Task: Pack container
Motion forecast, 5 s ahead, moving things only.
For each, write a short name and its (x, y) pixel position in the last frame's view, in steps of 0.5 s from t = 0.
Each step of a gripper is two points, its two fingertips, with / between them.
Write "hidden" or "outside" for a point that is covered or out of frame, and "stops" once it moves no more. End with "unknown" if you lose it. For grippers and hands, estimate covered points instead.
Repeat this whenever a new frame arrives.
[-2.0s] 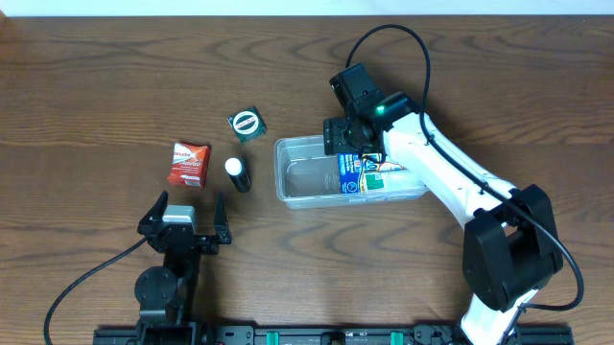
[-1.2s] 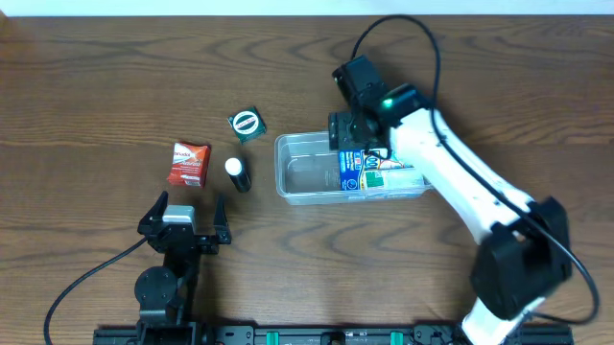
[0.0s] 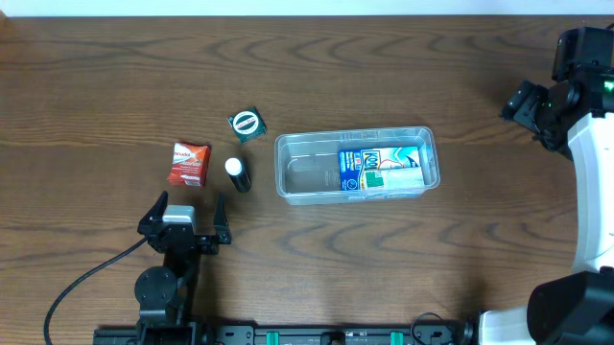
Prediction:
robot's left gripper: (167, 193)/(218, 195) (167, 194)/(218, 194) (182, 195)/(232, 202) (171, 160)/(225, 172) (144, 132)/(196, 135) (144, 142)/(190, 139) (162, 161)/(203, 158) (176, 156)/(216, 159) (167, 154)/(208, 158) (169, 161)/(210, 165) (172, 165)/(208, 168)

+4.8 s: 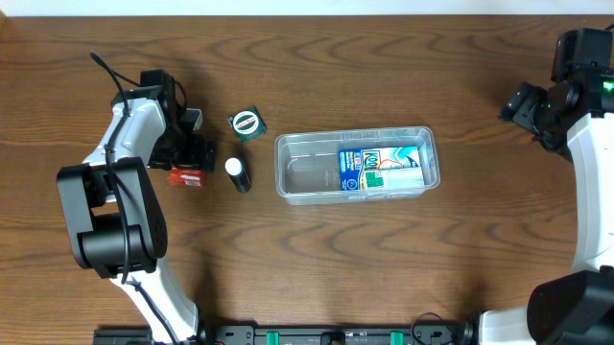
red medicine box: (189, 165) (189, 165) (190, 163) (191, 161) (217, 149) (261, 131) (304, 121) (323, 145) (319, 157) (319, 165) (319, 171)
robot's left gripper: (170, 165)/(210, 169) (174, 165)/(207, 167) (180, 164)/(210, 167) (181, 163)/(209, 165) (163, 136)/(194, 132) (206, 118)/(235, 111) (295, 122)/(325, 124) (308, 142)/(338, 144) (307, 158)/(335, 159) (307, 166)/(336, 167) (307, 173)/(334, 174)

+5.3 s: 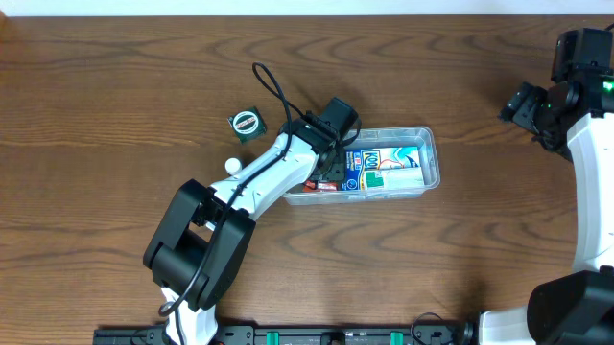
robot's left gripper: (308, 171)/(336, 171) (307, 169)/(339, 169) (308, 165)/(340, 165) (303, 168)/(339, 170) (293, 124)/(343, 125) (270, 117)/(321, 118) (187, 95)/(237, 75) (195, 97)/(241, 81) (208, 113)/(250, 100) (216, 120)/(256, 108) (229, 132)/(268, 125)

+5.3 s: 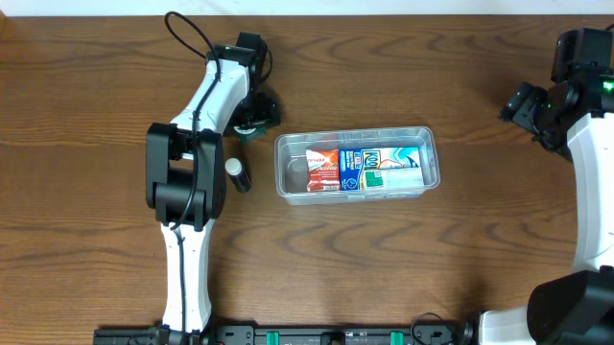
dark green box with round white label: (247, 125) (247, 125) (247, 125) (246, 125) (245, 125) (243, 125) (240, 124) (238, 119) (240, 113) (263, 118) (308, 143)
robot's left gripper: (225, 133)/(265, 126) (223, 126)/(263, 128) (224, 122)/(262, 131) (223, 129)/(261, 132) (225, 137)/(257, 131) (226, 136)/(255, 131) (224, 131)/(252, 126) (223, 127)/(251, 122) (221, 112)/(249, 106) (271, 125)/(301, 125) (309, 151)/(337, 155)

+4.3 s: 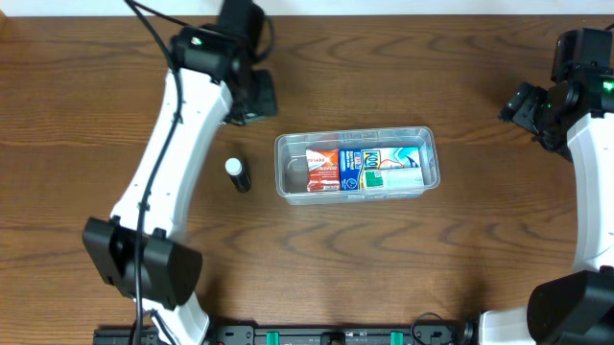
dark green box with round white label: (245, 108) (290, 133) (326, 154) (325, 157) (324, 156) (324, 159) stops
robot's left gripper: (237, 112)/(267, 108) (304, 140)/(334, 144) (309, 158)/(337, 160) (311, 162)/(337, 163) (308, 155)/(335, 155) (307, 160)/(333, 161) (305, 160)/(338, 161) (301, 162)/(335, 164) (276, 133)/(319, 132) (202, 142)/(242, 132) (213, 168)/(249, 157)

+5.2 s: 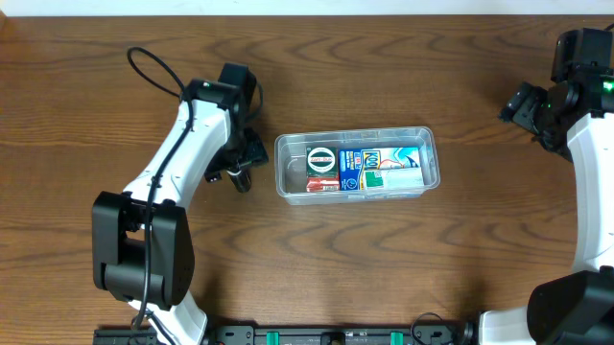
small dark bottle with white cap: (238, 174) (238, 174) (238, 174) (241, 173) (241, 165) hidden hidden (291, 164) stops
robot's left gripper: (220, 176)/(253, 165) (224, 176)/(253, 166) (229, 174)/(248, 168) (233, 173)/(244, 169) (229, 153)/(240, 150) (261, 154)/(273, 154) (285, 165)/(297, 166) (278, 159)/(289, 160) (282, 163)/(293, 164) (285, 167)/(296, 167) (278, 165)/(306, 166)

